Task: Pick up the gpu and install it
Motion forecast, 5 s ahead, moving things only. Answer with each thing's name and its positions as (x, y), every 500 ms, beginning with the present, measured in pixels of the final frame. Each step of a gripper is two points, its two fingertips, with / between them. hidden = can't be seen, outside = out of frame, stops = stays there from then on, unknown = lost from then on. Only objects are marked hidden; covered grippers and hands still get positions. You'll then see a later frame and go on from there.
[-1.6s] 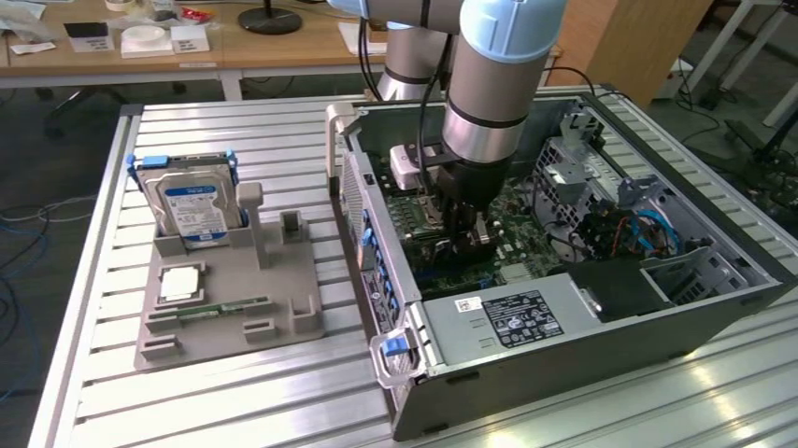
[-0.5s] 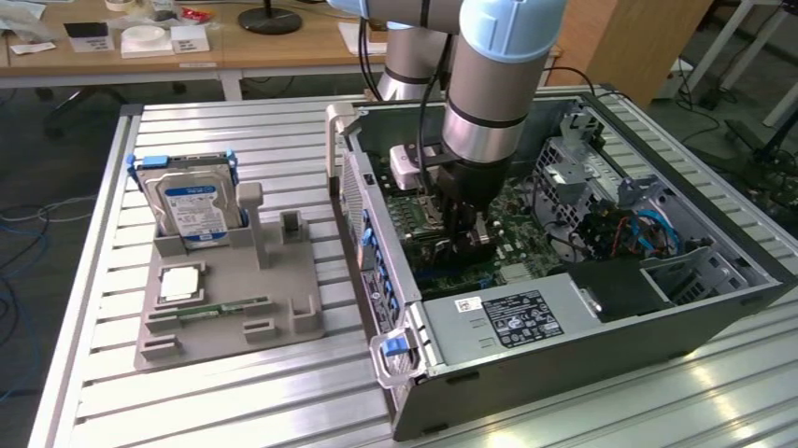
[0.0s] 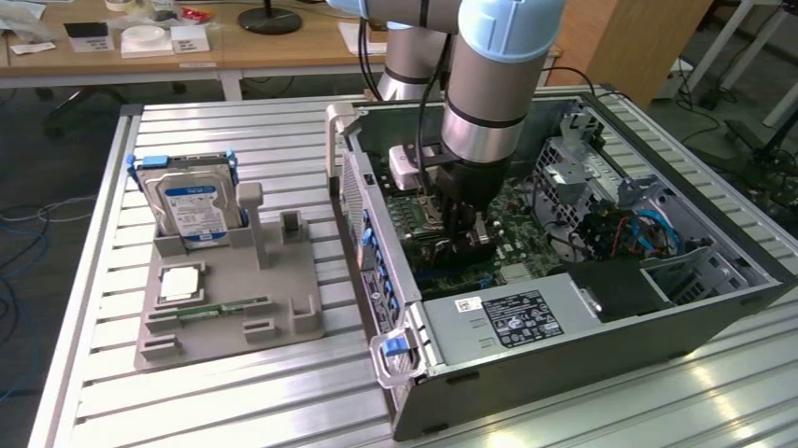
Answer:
gripper: (447, 245)/(451, 255) (447, 247)/(451, 257) (446, 248)/(451, 258) (439, 224)/(462, 273) (439, 224)/(462, 273) (439, 224)/(462, 273) (440, 223)/(462, 273) (441, 217)/(464, 267) (444, 205)/(468, 256) (447, 195)/(472, 245) (447, 192)/(472, 243)

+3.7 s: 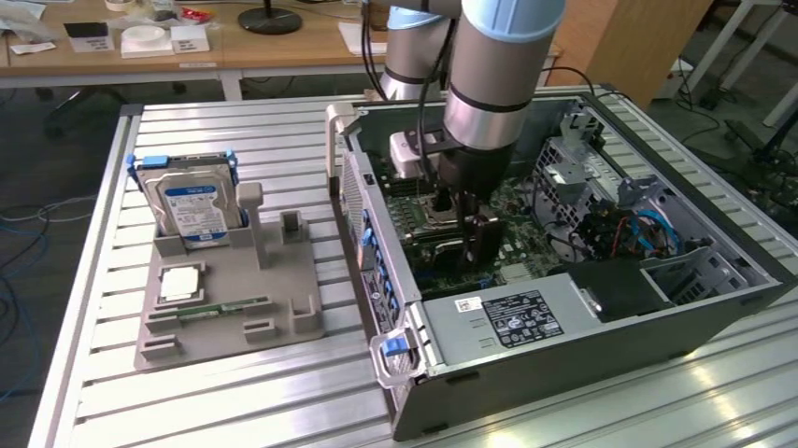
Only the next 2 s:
gripper: (442, 212)/(466, 263) (445, 200)/(470, 251) (447, 192)/(472, 243) stops

